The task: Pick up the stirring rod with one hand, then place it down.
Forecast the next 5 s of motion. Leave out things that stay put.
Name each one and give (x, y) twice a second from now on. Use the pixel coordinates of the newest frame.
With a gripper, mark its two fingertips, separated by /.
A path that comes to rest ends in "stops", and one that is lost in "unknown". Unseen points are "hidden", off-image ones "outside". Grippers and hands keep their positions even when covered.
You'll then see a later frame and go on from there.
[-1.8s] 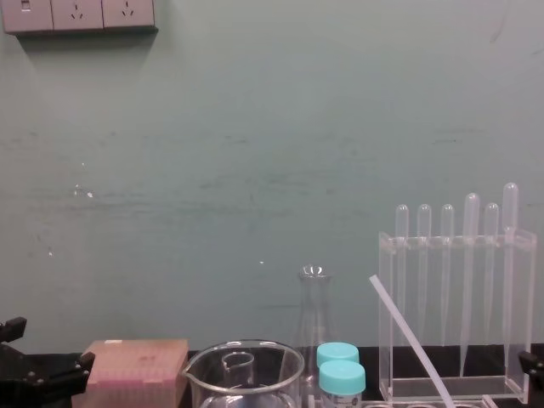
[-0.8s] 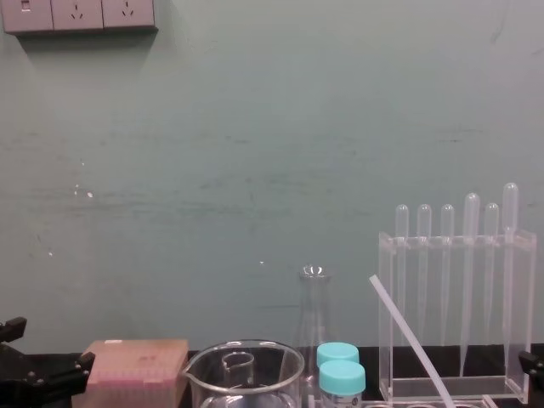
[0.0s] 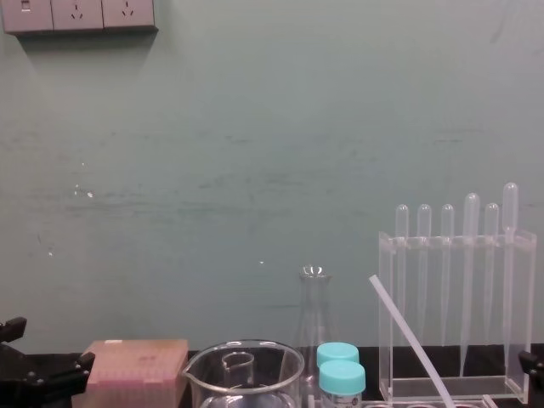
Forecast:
right gripper: (524, 360)/(542, 330) (524, 360)/(542, 330) (524, 360)/(542, 330) (524, 360)/(542, 330) (524, 360)/(542, 330) (525, 322)/(542, 290) (473, 257)/(525, 214) (388, 275)/(440, 234) (361, 318)/(406, 287) (361, 324)/(399, 298) (365, 315)/(396, 294)

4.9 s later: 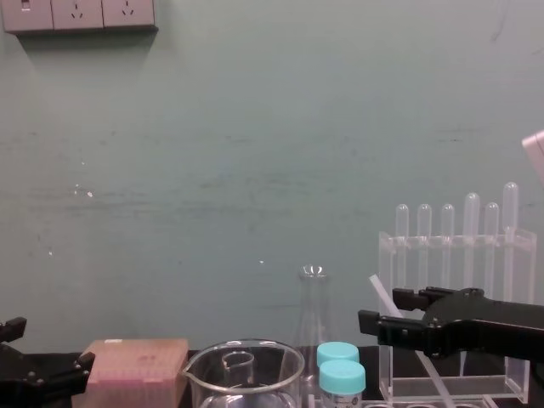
white stirring rod: (429, 371) (428, 349) (427, 326) (428, 302) (436, 272) (445, 243) (447, 236) stops
right gripper: (363, 321)/(396, 298) (371, 292)/(396, 276) (379, 262)/(397, 253) (388, 232)/(400, 228) (403, 200)/(418, 195) (419, 168)/(435, 163) (422, 160)/(439, 155) stops

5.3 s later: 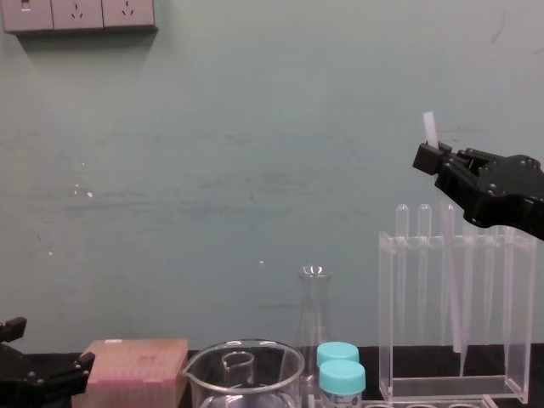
white stirring rod: (448, 232) (448, 232) (450, 236) (458, 257) (450, 291) (447, 325) (440, 348) (440, 357) (433, 367) (430, 371) (430, 371)
right gripper: (422, 156)/(439, 151) (422, 156)/(439, 151) (424, 160)/(441, 155) (430, 181)/(448, 176) (422, 217)/(438, 213) (415, 252)/(430, 249) (404, 282)/(418, 277) (401, 291)/(415, 286) (393, 292)/(411, 280) (397, 268)/(425, 250) (407, 226)/(453, 202)

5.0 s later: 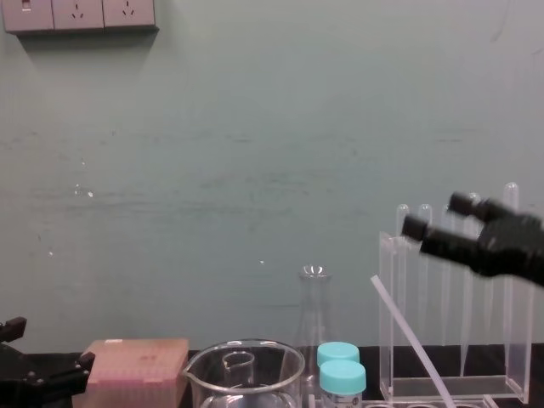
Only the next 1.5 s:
right gripper: (407, 226)/(453, 202) (470, 281)/(527, 264) (482, 298)/(540, 282) (482, 298)/(540, 282)

